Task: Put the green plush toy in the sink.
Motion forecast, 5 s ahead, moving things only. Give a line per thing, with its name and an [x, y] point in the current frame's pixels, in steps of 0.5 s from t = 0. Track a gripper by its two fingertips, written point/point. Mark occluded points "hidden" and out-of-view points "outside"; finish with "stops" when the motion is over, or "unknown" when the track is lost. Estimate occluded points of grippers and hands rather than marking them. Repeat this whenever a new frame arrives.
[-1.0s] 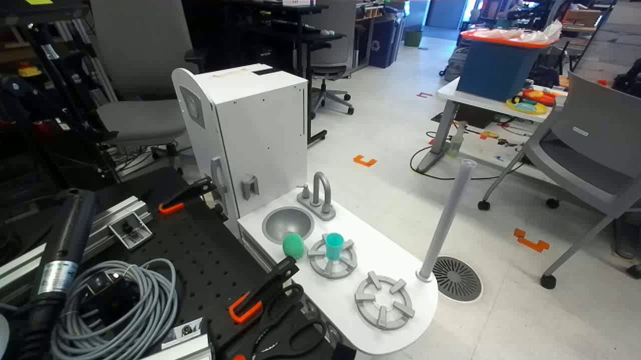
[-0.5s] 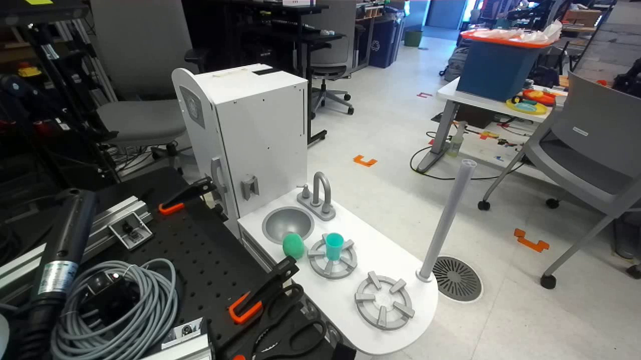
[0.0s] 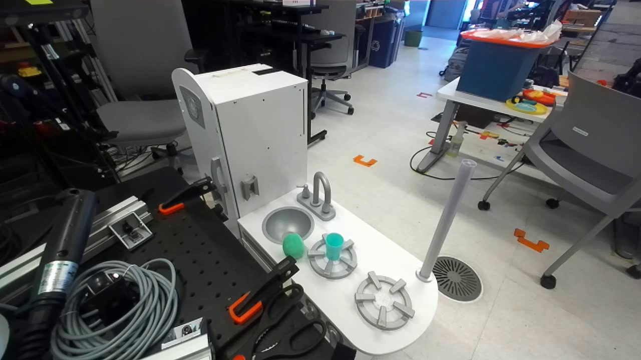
green plush toy: [293, 246] [293, 246] [293, 246] [293, 246] [293, 246] [293, 246] [293, 246] [293, 246] [289, 243] [292, 236] [295, 229]
robot gripper: outside outside outside [263, 81]/[294, 97] [277, 149]/[303, 170] [286, 180]/[310, 199] [294, 210]/[317, 229] [287, 226]/[307, 245] [283, 235]/[301, 252] [287, 229]/[302, 244] [291, 222]/[304, 236]

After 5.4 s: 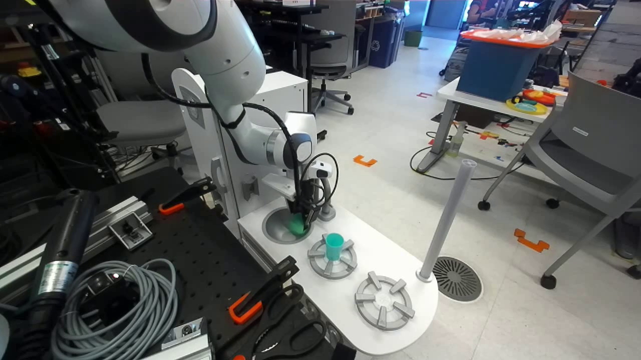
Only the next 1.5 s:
green plush toy: [297, 224] [297, 224] [291, 227] [284, 230]
robot gripper: [293, 217]/[306, 229] [293, 217]/[306, 229] [282, 218]/[297, 231] [270, 219]/[287, 234]

